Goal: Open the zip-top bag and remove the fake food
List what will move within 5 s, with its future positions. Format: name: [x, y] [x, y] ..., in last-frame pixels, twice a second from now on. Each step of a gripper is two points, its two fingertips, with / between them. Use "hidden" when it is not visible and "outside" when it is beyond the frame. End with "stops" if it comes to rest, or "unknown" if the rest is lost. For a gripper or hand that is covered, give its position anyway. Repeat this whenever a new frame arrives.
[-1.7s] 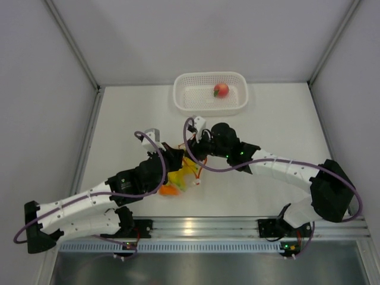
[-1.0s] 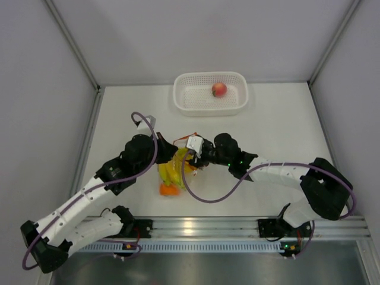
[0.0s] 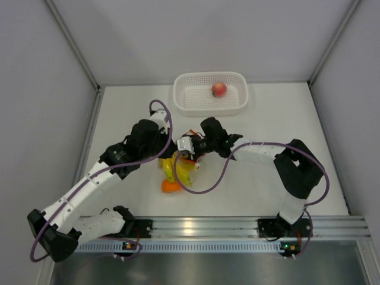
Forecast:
clear zip-top bag with orange seal: [180, 163] [179, 166] [177, 167] [178, 164] [180, 158] [181, 159] [174, 163] [174, 169] [179, 172] [182, 170] [183, 170]
large yellow banana bunch: [180, 169] [179, 170] [178, 170] [178, 165] [180, 154] [180, 156] [172, 164] [172, 173] [179, 174] [184, 171] [186, 170]
small yellow banana bunch: [169, 167] [168, 167] [167, 166] [167, 161] [171, 154] [170, 155] [161, 162] [163, 169] [168, 170] [173, 170] [174, 170]
orange toy pepper: [171, 185] [164, 184] [159, 182] [158, 173] [162, 157] [164, 162] [153, 175] [155, 189] [160, 191] [167, 188] [171, 189]
robot's left gripper: [176, 148]/[176, 148] [174, 147]/[175, 147] [175, 147]/[175, 147] [182, 152]/[182, 152] [180, 152]/[180, 152] [173, 146]/[173, 146] [173, 143]/[173, 143] [175, 138]/[175, 138] [181, 144]/[182, 144] [184, 150]/[184, 150] [186, 152]/[186, 152]
robot's right gripper: [183, 159]/[181, 147] [187, 161]/[186, 154] [190, 158]/[190, 155] [188, 158]/[190, 156] [194, 148]/[195, 145] [194, 149]/[196, 147] [185, 156]/[186, 153] [185, 159]/[186, 156] [193, 162]/[194, 157] [194, 156]/[201, 147] [191, 155]/[199, 147]

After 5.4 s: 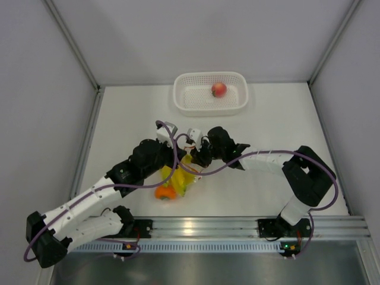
clear zip-top bag with orange seal: [180, 172] [177, 172] [174, 172] [175, 168] [178, 163] [182, 162] stops
large yellow banana bunch: [182, 175] [178, 175] [173, 175] [173, 170] [178, 164] [184, 158] [193, 145] [202, 123] [215, 84] [206, 85] [198, 89]
small yellow banana bunch: [170, 173] [166, 173] [162, 173] [163, 170] [168, 168] [172, 166] [173, 164] [176, 164] stops
orange toy pepper: [166, 192] [160, 191] [155, 189] [157, 185] [162, 182] [169, 184] [173, 184] [173, 184] [173, 184] [169, 184] [167, 185]
robot's left gripper: [186, 152]/[186, 152] [184, 151]/[184, 151] [185, 152]/[185, 152] [183, 150]/[183, 150] [181, 147]/[181, 147] [177, 143]/[177, 143] [175, 142]/[175, 142] [171, 141]/[171, 141] [169, 143]/[169, 143] [172, 143]/[172, 143] [173, 143]/[173, 143]
robot's right gripper: [192, 161]/[194, 155] [191, 161]/[192, 157] [190, 158]/[191, 154] [192, 156]/[194, 152] [198, 155]/[199, 151] [206, 154]/[208, 150] [215, 143]/[218, 140] [227, 126]/[231, 123] [240, 90]/[244, 88] [220, 87]/[223, 86] [211, 86]/[217, 83]

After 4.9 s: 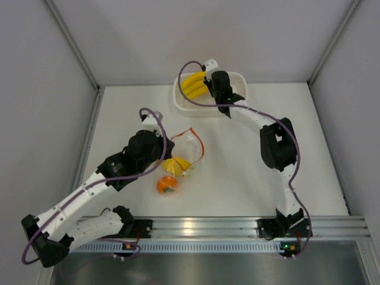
clear zip-top bag with orange seal: [180, 161] [181, 162] [183, 162] [185, 161] [184, 162] [184, 163] [185, 167] [185, 167] [181, 170] stops
large yellow banana bunch: [198, 85] [209, 91] stops
small yellow banana bunch: [176, 166] [177, 165] [180, 164] [185, 163] [182, 164] [184, 165] [187, 168] [185, 166] [179, 168] [178, 170] [180, 167]
orange toy pepper: [167, 185] [165, 184] [165, 180] [168, 176] [164, 177] [167, 177] [169, 178] [169, 180] [164, 180] stops
robot's left gripper: [173, 143]/[173, 143] [173, 143]/[173, 143] [173, 142]/[173, 142] [172, 140]/[172, 140] [173, 140]/[173, 140] [177, 143]/[177, 143] [181, 150]/[181, 150] [177, 151]/[177, 151] [172, 156]/[172, 156] stops
robot's right gripper: [214, 85]/[217, 84] [206, 87]/[224, 78] [210, 73]/[230, 68] [207, 114]/[229, 106] [196, 147]/[204, 140] [186, 158]/[192, 155] [190, 159]/[199, 157] [186, 169]/[196, 166] [180, 176]/[192, 174] [180, 176]/[186, 175] [184, 171]/[189, 169]

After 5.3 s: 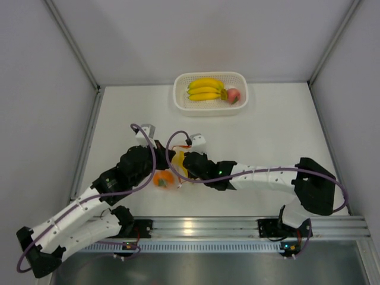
clear zip-top bag with orange seal: [180, 167] [183, 168] [186, 168] [186, 165] [182, 161] [180, 158] [181, 156] [181, 155] [181, 154] [179, 156] [178, 157]
small yellow banana bunch: [182, 164] [182, 163] [180, 163] [182, 158] [180, 154] [181, 152] [190, 147] [204, 138] [211, 121] [205, 110] [200, 98]
orange toy pepper: [163, 179] [166, 181] [170, 183] [172, 181] [168, 180] [166, 177] [166, 175] [166, 174] [165, 174] [163, 175] [162, 176]
robot's left gripper: [174, 152]/[174, 152] [175, 150]/[175, 150] [177, 153]/[177, 153] [177, 153]/[177, 153] [174, 148]/[174, 148] [174, 143]/[174, 143] [172, 142]/[172, 142] [173, 142]/[173, 142] [166, 143]/[166, 143] [168, 146]/[168, 146] [170, 147]/[170, 147]
robot's right gripper: [188, 166]/[193, 164] [185, 167]/[189, 164] [192, 163]/[196, 159] [200, 153]/[204, 149] [200, 149]/[204, 145] [191, 149]/[194, 145] [204, 149]/[209, 145] [221, 141]/[226, 138] [237, 107]/[243, 105] [218, 86]/[223, 84] [204, 91]/[208, 88]

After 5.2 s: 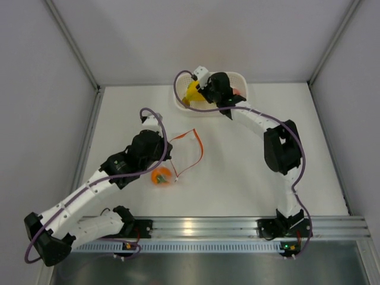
clear zip-top bag with orange seal: [178, 157] [179, 156] [184, 153] [189, 150] [196, 140] [197, 145] [196, 152] [193, 157] [192, 158] [192, 157] [191, 153]
orange toy pepper: [161, 176] [163, 175] [169, 171] [174, 168] [189, 159] [192, 163] [190, 166] [188, 165] [189, 163] hidden hidden
robot's left gripper: [171, 146]/[171, 146] [171, 145]/[171, 145] [172, 142]/[172, 142] [179, 132]/[179, 132] [182, 124]/[182, 124] [179, 136]/[179, 136] [178, 142]/[178, 142] [176, 146]/[176, 146] [175, 149]/[175, 149] [175, 150]/[175, 150] [173, 140]/[173, 140]
robot's right gripper: [204, 93]/[208, 89] [202, 95]/[211, 85] [205, 79]/[221, 71] [202, 107]/[211, 104] [195, 130]/[201, 129] [190, 145]/[199, 143] [189, 156]/[201, 155] [183, 165]/[199, 163] [180, 164]/[197, 162] [185, 162]/[196, 160] [182, 159]/[193, 156]

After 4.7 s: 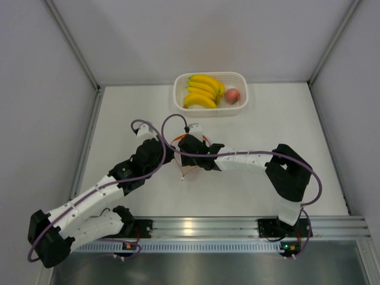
clear zip-top bag with orange seal: [192, 157] [191, 151] [193, 153] [186, 153] [173, 153] [161, 152] [152, 151] [143, 141] [150, 141] [155, 142] [159, 144]
orange toy pepper: hidden hidden hidden hidden hidden [232, 95] [230, 99] [229, 101] stops
robot's left gripper: [173, 147]/[173, 147] [173, 137]/[173, 137] [174, 139]/[174, 139] [168, 142]/[168, 142] [158, 143]/[158, 143] [145, 139]/[145, 139] [136, 139]/[136, 139] [126, 128]/[126, 128] [145, 122]/[145, 122] [160, 132]/[170, 134] [142, 125]/[166, 124]
robot's right gripper: [184, 159]/[196, 157] [180, 160]/[192, 155] [182, 156]/[193, 150] [180, 145]/[192, 139] [222, 96]/[236, 95] [228, 87]/[239, 87] [221, 97]/[239, 96] [227, 94]/[247, 93] [241, 126]/[264, 124] [249, 136]/[272, 135] [262, 136]/[286, 137]

